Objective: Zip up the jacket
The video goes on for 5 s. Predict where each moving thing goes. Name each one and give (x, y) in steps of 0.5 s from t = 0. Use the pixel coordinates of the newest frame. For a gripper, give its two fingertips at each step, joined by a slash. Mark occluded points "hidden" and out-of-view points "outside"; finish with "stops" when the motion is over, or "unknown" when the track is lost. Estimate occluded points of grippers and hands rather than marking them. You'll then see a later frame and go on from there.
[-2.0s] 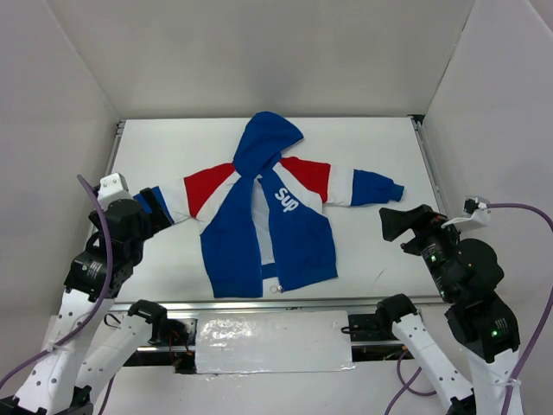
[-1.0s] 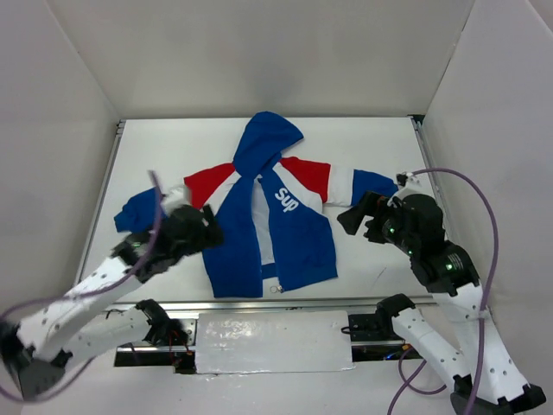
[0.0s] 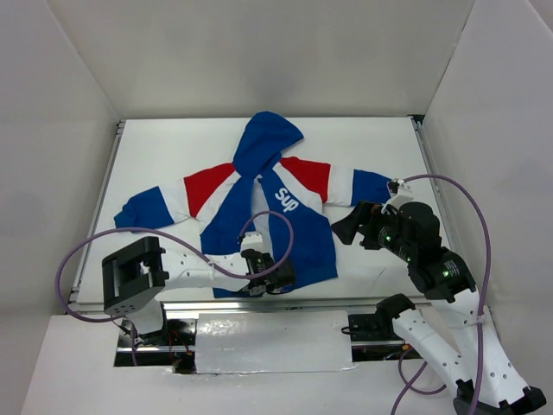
robot's left gripper: (238, 284)/(260, 282) (241, 284)/(262, 281) (240, 285)/(258, 283) (246, 286)/(260, 284) (256, 283)/(263, 282) (242, 284)/(255, 283) (242, 286)/(257, 284) (243, 287)/(260, 286) (248, 285)/(255, 285) (262, 283)/(262, 283) (254, 273)/(254, 273)
robot's right gripper: (332, 226)/(356, 229) (330, 228)/(354, 230) (328, 228)/(353, 231) (327, 230)/(351, 232) (326, 230)/(351, 232) (325, 232)/(349, 234) (324, 233)/(348, 234) (323, 233)/(347, 235) (323, 233)/(347, 234) (314, 239)/(337, 239) (300, 270)/(311, 267)

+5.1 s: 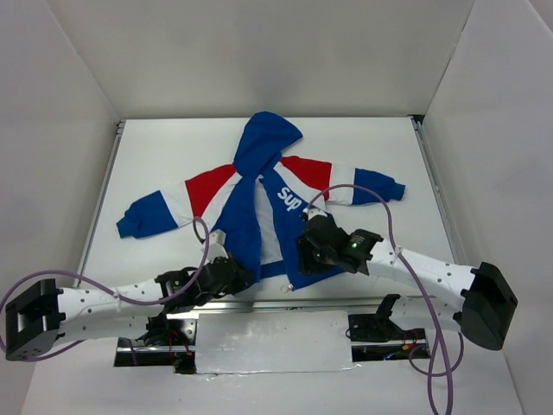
robot's left gripper: (253, 273)/(253, 273) (249, 274)/(249, 274) (247, 274)/(247, 274) (247, 275)/(247, 275) (248, 276)/(248, 276) (247, 276)/(247, 276) (252, 270)/(252, 270) (241, 251)/(241, 251) (234, 246)/(234, 246) (250, 240)/(250, 240) (250, 242)/(250, 242)
robot's right gripper: (300, 271)/(312, 267) (296, 278)/(310, 272) (296, 280)/(310, 274) (293, 283)/(307, 278) (292, 285)/(306, 280) (294, 282)/(295, 282) (281, 281)/(281, 281) (262, 242)/(262, 242) (276, 240)/(276, 240) (269, 250)/(269, 250) (268, 252)/(268, 252)

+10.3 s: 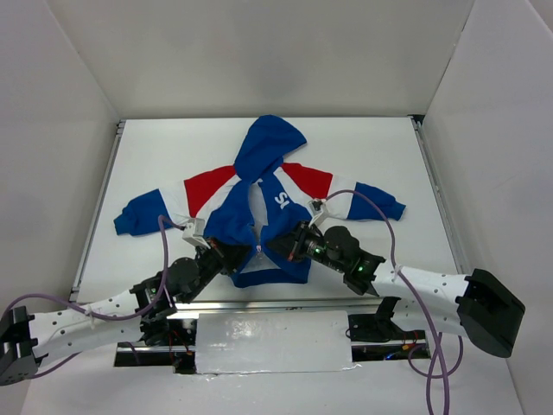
robot's left gripper: (249, 245)/(249, 245) (251, 247)/(251, 247) (256, 251)/(256, 251) (264, 255)/(264, 255) (272, 257)/(272, 257) (270, 257)/(270, 257) (264, 264)/(264, 264) (262, 272)/(262, 272) (262, 271)/(262, 271) stops
robot's right gripper: (267, 243)/(267, 243) (266, 246)/(266, 246) (272, 246)/(272, 246) (275, 244)/(275, 244) (279, 244)/(279, 244) (280, 244)/(280, 244) (281, 256)/(281, 256) (279, 255)/(285, 255) (279, 284)/(286, 285) (270, 289)/(278, 291) (264, 283)/(271, 284)

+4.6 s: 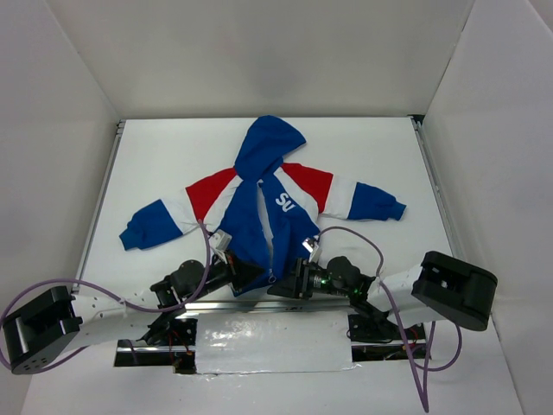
robot's right gripper: (267, 290)/(275, 292) (264, 282)/(271, 283) (266, 281)/(269, 281) (266, 280)/(267, 280) (266, 276)/(267, 277) (265, 276)/(269, 276) (267, 275)/(270, 276) (270, 275)/(270, 275) stops

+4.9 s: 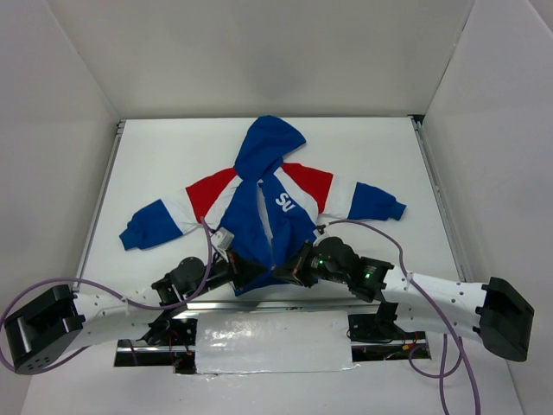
robot's right gripper: (272, 272)/(272, 272) (274, 258)/(274, 258) (273, 240)/(274, 242) (277, 277)/(286, 279) (272, 273)/(280, 271) (271, 277)/(276, 276) (272, 279)/(278, 278) (270, 280)/(276, 279) stops

